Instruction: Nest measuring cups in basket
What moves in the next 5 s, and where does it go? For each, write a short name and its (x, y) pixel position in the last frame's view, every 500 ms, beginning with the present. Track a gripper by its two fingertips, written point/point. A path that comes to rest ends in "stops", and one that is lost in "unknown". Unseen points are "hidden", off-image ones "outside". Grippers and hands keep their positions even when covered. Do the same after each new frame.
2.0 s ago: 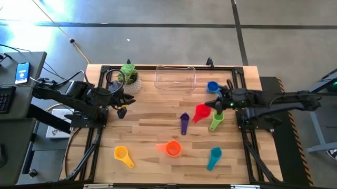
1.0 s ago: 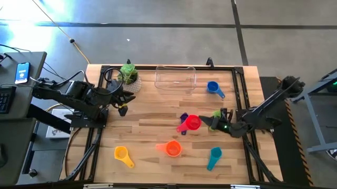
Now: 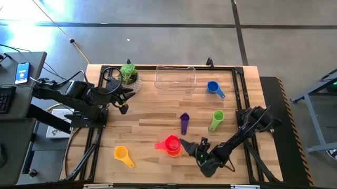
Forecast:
red measuring cup: (170, 144) (169, 147) (169, 148) (170, 149) stops
robot's left gripper: (133, 90)/(135, 93) (134, 90)/(135, 93) (134, 90)/(135, 93) (134, 90)/(135, 93) (134, 90)/(135, 93) (134, 90)/(135, 93) (135, 89)/(136, 92) (135, 89)/(136, 92) (135, 89)/(136, 92) (135, 90)/(136, 93) (138, 107)/(138, 111)
robot's right gripper: (180, 139)/(180, 139) (179, 142)/(179, 142) (177, 142)/(177, 142) (177, 143)/(177, 143) (176, 144)/(177, 144) (180, 144)/(181, 144) (174, 147)/(175, 146) (173, 147)/(174, 147) (175, 147)/(176, 147) (171, 152)/(173, 152) (169, 150)/(171, 149)

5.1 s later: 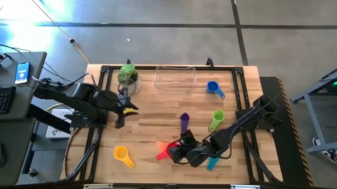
red measuring cup: (170, 151) (170, 151) (170, 151) (170, 151) (169, 149) (168, 146) stops
orange measuring cup: (170, 148) (170, 148) (170, 148) (170, 148) (168, 146) (166, 145) stops
robot's left gripper: (139, 110)/(138, 113) (144, 121)/(144, 124) (150, 127)/(149, 131) (152, 130)/(151, 133) (152, 130)/(151, 133) (152, 131)/(151, 134) (149, 133)/(148, 136) (147, 139)/(146, 142) (150, 146)/(149, 149) (152, 148)/(151, 151) (153, 147)/(153, 150)
robot's right gripper: (169, 150)/(171, 149) (167, 162)/(169, 162) (169, 168)/(171, 168) (174, 162)/(177, 162) (177, 156)/(179, 156) (176, 149)/(179, 149) (175, 143)/(177, 143) (178, 146)/(181, 146) (176, 152)/(179, 151) (176, 151)/(178, 151) (173, 153)/(175, 153)

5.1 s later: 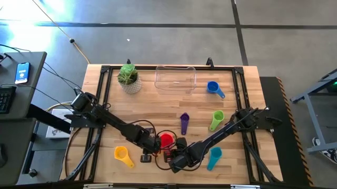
robot's left gripper: (153, 147)/(153, 150) (156, 149)/(155, 152) (157, 149)/(156, 152) (155, 149)/(154, 152) (151, 145)/(151, 148) (153, 131)/(152, 134) (150, 108)/(150, 111) (146, 91)/(147, 94) (144, 84)/(145, 87) (142, 80)/(143, 82) (142, 77)/(144, 79)
robot's right gripper: (172, 153)/(174, 153) (167, 152)/(170, 152) (164, 152)/(167, 152) (164, 152)/(167, 152) (166, 157)/(168, 157) (177, 151)/(180, 151) (191, 123)/(194, 122) (203, 89)/(206, 87) (208, 75)/(210, 74) (211, 81)/(213, 79) (214, 84)/(217, 82)

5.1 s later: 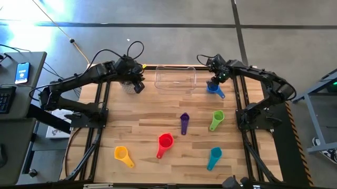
blue measuring cup: (215, 89) (215, 89) (213, 89) (212, 92) (206, 102) (198, 115) (186, 120) (182, 119) stops
robot's left gripper: (143, 76)/(144, 79) (143, 76)/(144, 78) (143, 76)/(144, 79) (144, 80)/(145, 83) (143, 89)/(143, 92) (143, 100)/(143, 103) (139, 114)/(139, 117) (144, 123)/(144, 126) (151, 132)/(151, 136) (154, 137)/(154, 140) (156, 142)/(156, 145)
robot's right gripper: (214, 83)/(217, 81) (214, 86)/(217, 85) (216, 86)/(216, 86) (216, 87)/(216, 87) (212, 99)/(212, 99) (203, 114)/(203, 114) (190, 118)/(190, 118) (185, 116)/(185, 116) (185, 116)/(185, 116) (188, 114)/(188, 114) (188, 114)/(188, 114)

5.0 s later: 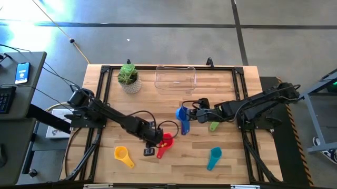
blue measuring cup: (183, 118) (183, 118) (183, 118) (183, 118) (182, 118) (181, 120) (179, 126) (175, 130) (170, 137) (169, 142) (168, 141)
robot's left gripper: (156, 142)/(156, 145) (157, 145)/(157, 148) (156, 146)/(156, 149) (158, 148)/(158, 151) (163, 151)/(163, 154) (159, 149)/(159, 152) (158, 136)/(157, 139) (150, 122)/(150, 126) (143, 119)/(143, 123) stops
robot's right gripper: (188, 114)/(188, 114) (188, 114)/(188, 114) (187, 114)/(187, 114) (187, 114)/(187, 114) (187, 114)/(187, 114) (184, 115)/(184, 115) (185, 124)/(185, 124) (180, 126)/(180, 126) (175, 135)/(175, 135) stops

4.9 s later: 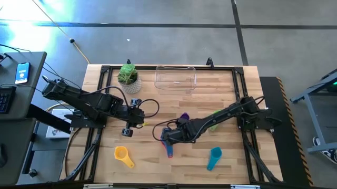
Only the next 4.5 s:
robot's left gripper: (143, 119)/(142, 123) (143, 119)/(142, 123) (142, 119)/(141, 122) (133, 116)/(133, 119) (120, 121)/(119, 124) (116, 133)/(114, 136) (120, 140)/(119, 143) (122, 143)/(121, 146) (125, 145)/(124, 148) (125, 146)/(125, 149)
robot's right gripper: (174, 137)/(174, 137) (173, 138)/(175, 138) (171, 136)/(173, 137) (160, 134)/(162, 133) (156, 128)/(157, 128) (160, 113)/(162, 112) (164, 97)/(166, 96) (166, 97)/(168, 96) stops

